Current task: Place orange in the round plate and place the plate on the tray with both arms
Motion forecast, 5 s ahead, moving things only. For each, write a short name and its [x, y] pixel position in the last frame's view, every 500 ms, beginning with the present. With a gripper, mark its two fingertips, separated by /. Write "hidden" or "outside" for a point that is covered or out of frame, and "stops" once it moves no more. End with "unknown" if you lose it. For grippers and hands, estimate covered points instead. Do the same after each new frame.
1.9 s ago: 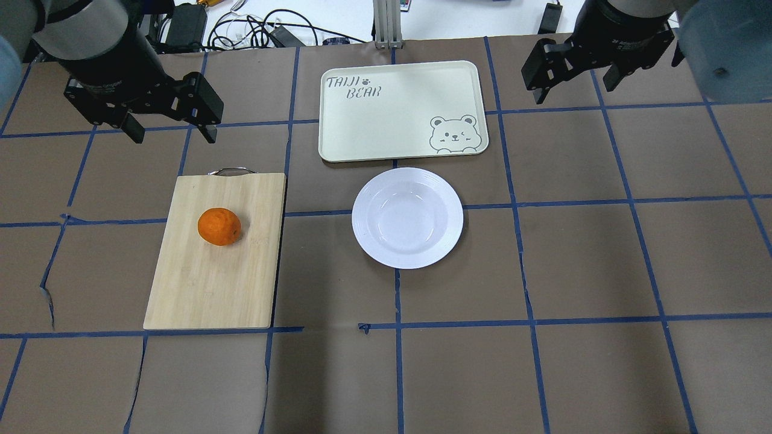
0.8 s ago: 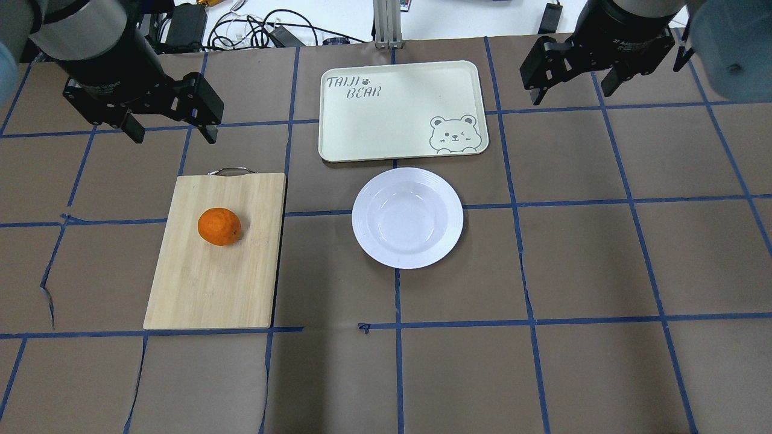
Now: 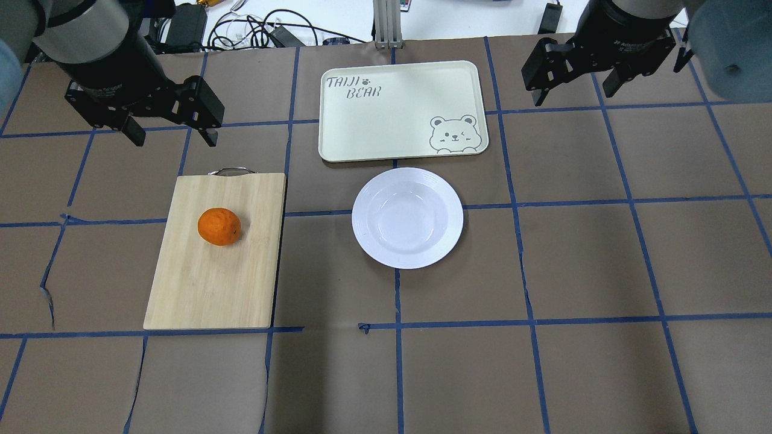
orange: [220, 227] [220, 227] [220, 227] [220, 226] [221, 225] [225, 216] [284, 202] [358, 214] [396, 223] [402, 226] [402, 230]
robot's left gripper: [145, 141]/[211, 141] [160, 173]/[221, 172] [176, 208]/[226, 213] [192, 227]/[236, 233] [202, 230]/[237, 235] [207, 214]/[239, 218] [259, 208]/[293, 206] [349, 223]/[383, 219] [381, 231]/[414, 226] [377, 222]/[419, 215] [334, 173]/[382, 162]

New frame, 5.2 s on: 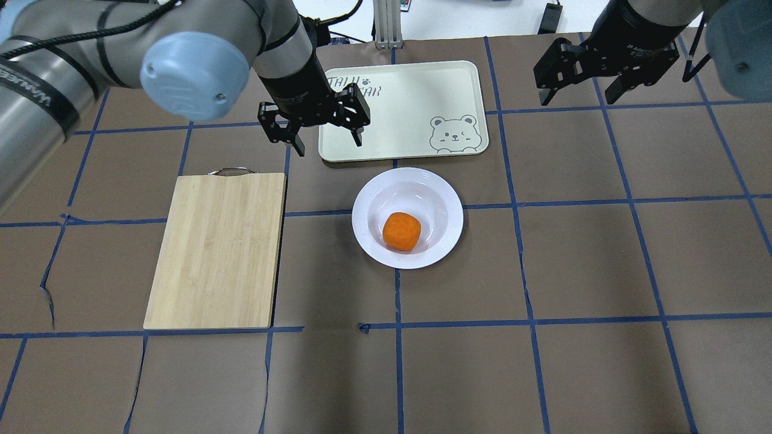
orange: [402, 231] [401, 232] [401, 233] [401, 233] [401, 233] [401, 233] [401, 233] [401, 233] [402, 233] [403, 230] [400, 196]
white round plate: [408, 218] [408, 218] [408, 218] [408, 218] [408, 218] [408, 218] [408, 218] [408, 218] [408, 218] [409, 215] [407, 183]
robot's left gripper: [308, 154]/[359, 143] [245, 134]/[307, 129] [204, 160]/[269, 160] [193, 155]/[255, 159] [191, 151]/[253, 155] stops
robot's right gripper: [545, 100]/[606, 99] [513, 123]/[564, 126] [471, 167]/[513, 177] [442, 196]/[478, 210] [436, 205]/[472, 216] [433, 214]/[468, 224] [428, 220]/[461, 229] [432, 225]/[451, 230] [435, 226]/[447, 229] [439, 223]/[443, 224] [441, 202]/[443, 203]

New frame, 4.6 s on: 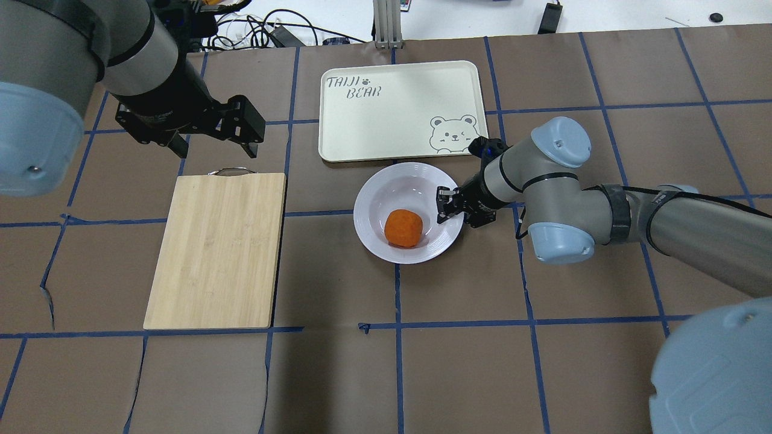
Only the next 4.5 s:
orange: [403, 228] [398, 183] [394, 138] [391, 102] [388, 100] [398, 104] [407, 104] stops
white round plate: [409, 213] [406, 169] [403, 125] [401, 90] [402, 91] [410, 97] stops
robot's right gripper: [440, 218]/[443, 219] [441, 194]/[444, 195] [436, 152]/[438, 154] [429, 96]/[432, 97] [429, 101]/[431, 103] [434, 105]/[440, 110] [483, 78]/[501, 87] [507, 60]/[552, 65] [498, 75]/[557, 70] [516, 87]/[579, 79]

